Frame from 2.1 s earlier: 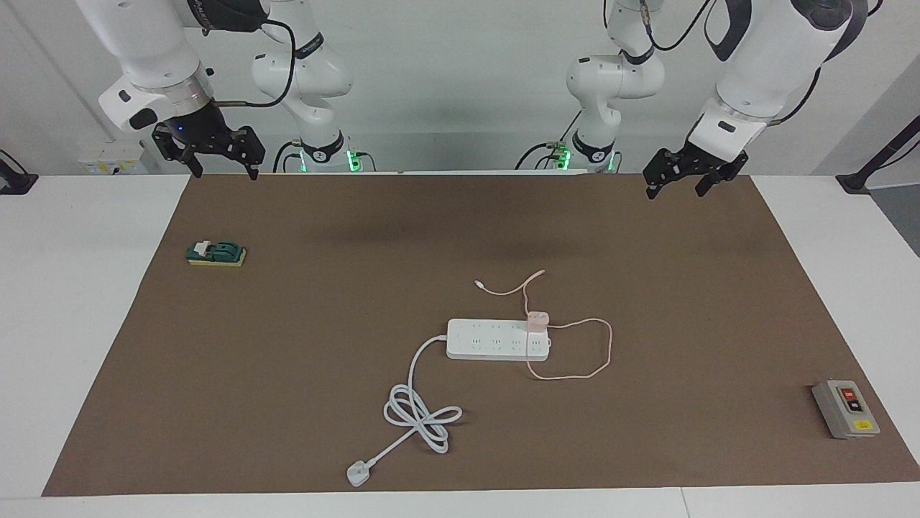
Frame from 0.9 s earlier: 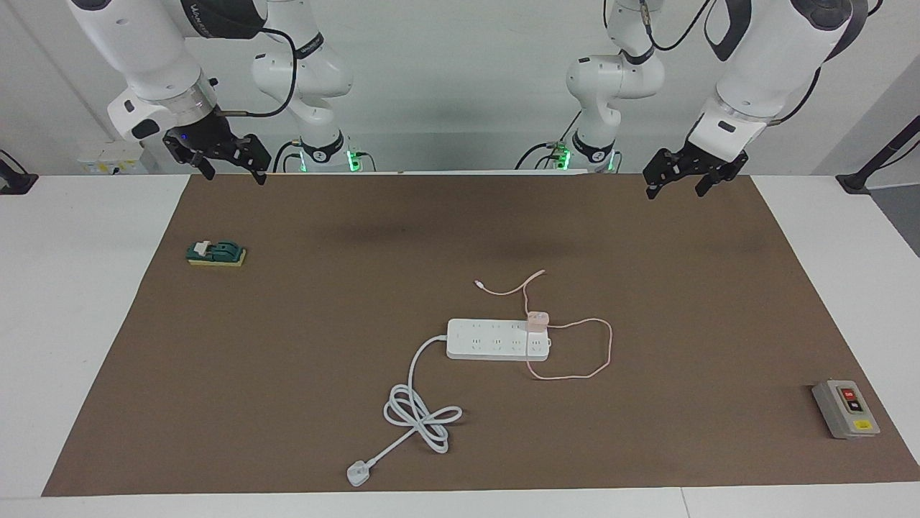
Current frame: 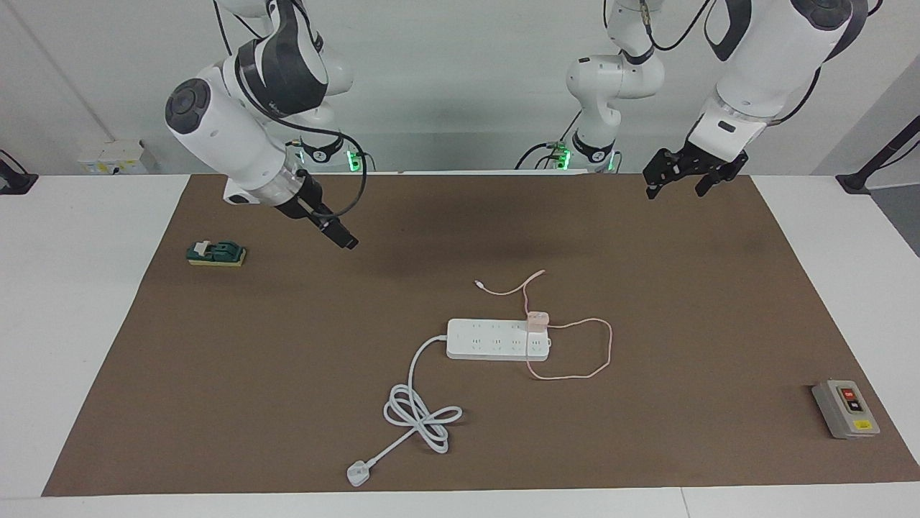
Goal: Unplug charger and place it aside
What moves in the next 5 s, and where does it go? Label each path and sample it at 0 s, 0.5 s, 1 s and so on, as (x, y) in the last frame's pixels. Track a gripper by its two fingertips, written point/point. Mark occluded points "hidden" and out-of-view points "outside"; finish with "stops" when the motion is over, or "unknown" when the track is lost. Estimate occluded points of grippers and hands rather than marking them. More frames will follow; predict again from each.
robot's left gripper: (654, 195)/(699, 192) (654, 195)/(699, 192) (654, 195)/(699, 192) (654, 195)/(699, 192) (654, 195)/(699, 192) (654, 195)/(699, 192) (654, 195)/(699, 192) (654, 195)/(699, 192) (650, 191)/(695, 188) (640, 192)/(683, 186) (618, 225)/(636, 197)
robot's right gripper: (330, 218)/(352, 243) (380, 247)/(389, 281) (422, 283)/(422, 322) (439, 296)/(439, 334) (449, 301)/(448, 340) (463, 303)/(466, 341) (460, 316)/(460, 355) (469, 313)/(472, 350) (467, 315)/(471, 351) stops

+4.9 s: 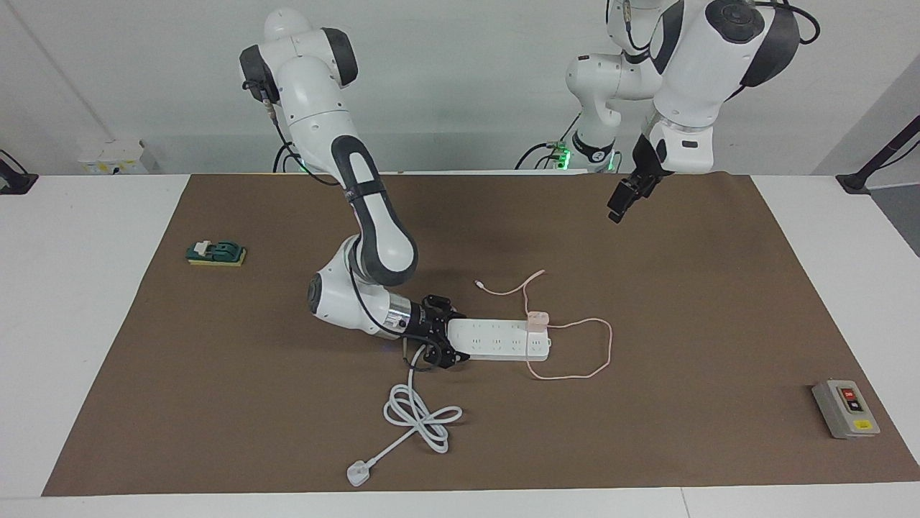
pink charger with cable: (538, 321) (538, 321) (538, 321) (538, 321) (538, 321) (538, 321) (538, 321) (538, 321) (538, 321) (538, 317) (548, 275)
robot's left gripper: (618, 220)/(643, 196) (610, 264)/(602, 228) (582, 310)/(568, 273) (560, 333)/(550, 296) (544, 331)/(538, 295) (540, 330)/(534, 294) (541, 332)/(536, 303) (539, 329)/(538, 317) (539, 329)/(538, 317) (539, 327)/(539, 315) (550, 281)/(552, 269)

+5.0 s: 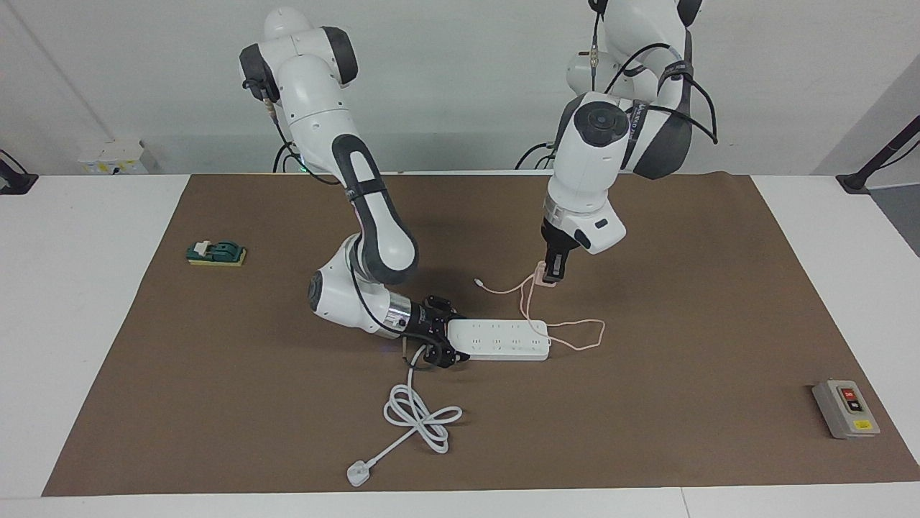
pink charger with cable: (546, 275) (586, 278) (642, 275) (640, 261) (628, 242) (634, 241) (635, 227) stops
robot's left gripper: (550, 282)/(551, 270) (583, 283)/(592, 274) (642, 276)/(656, 275) (633, 259)/(646, 259) (621, 241)/(633, 243) (629, 241)/(643, 242) (661, 239)/(697, 239) (689, 234)/(729, 233) (720, 201)/(763, 196) (701, 214)/(750, 212) (691, 210)/(740, 210)
robot's right gripper: (464, 323)/(467, 356) (465, 322)/(468, 357) (468, 322)/(471, 357) (451, 307)/(453, 344) (401, 285)/(406, 319) (339, 264)/(356, 289) (264, 260)/(303, 268) (224, 235)/(273, 236) (202, 193)/(254, 193) (199, 174)/(252, 174) (199, 169)/(252, 169)

